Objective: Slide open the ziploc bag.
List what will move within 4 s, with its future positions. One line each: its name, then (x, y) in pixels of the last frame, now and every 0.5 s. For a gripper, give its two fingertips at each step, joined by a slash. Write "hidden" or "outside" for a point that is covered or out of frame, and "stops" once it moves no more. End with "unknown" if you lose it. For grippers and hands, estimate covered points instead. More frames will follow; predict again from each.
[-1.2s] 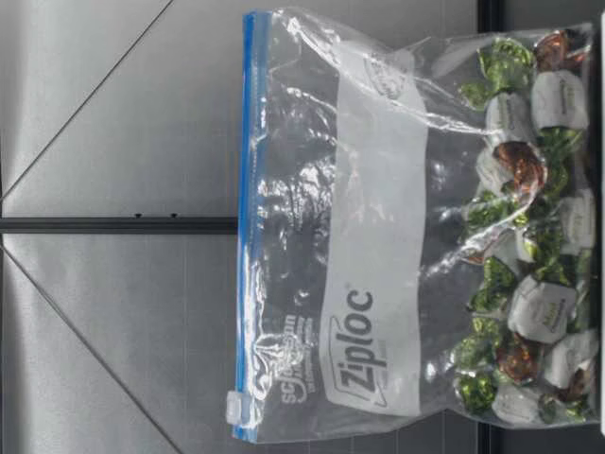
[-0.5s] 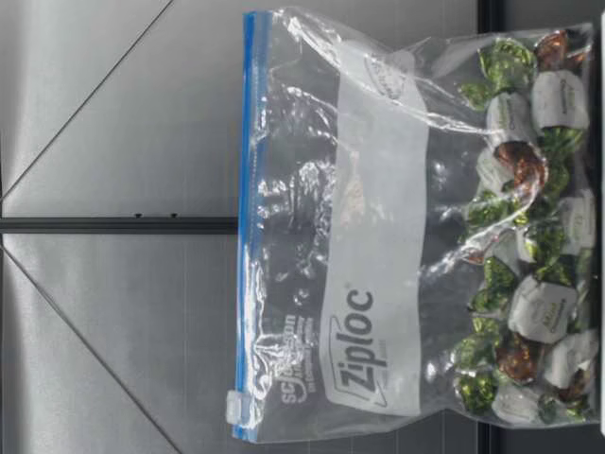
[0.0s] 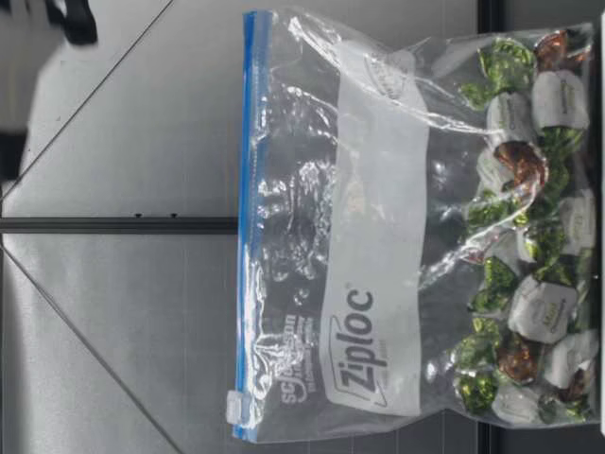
white plastic zipper slider: (238, 408) (238, 406) (237, 405) (234, 404) (238, 405) (246, 304) (254, 179) (259, 77) (258, 37)
robot's right gripper: (12, 167)/(16, 167) (37, 323)/(97, 298) (125, 397)/(172, 362) (178, 432)/(227, 385) (223, 430)/(254, 395) (255, 351)/(259, 347) (265, 172)/(268, 173) (277, 29)/(280, 33) outside/(284, 1)

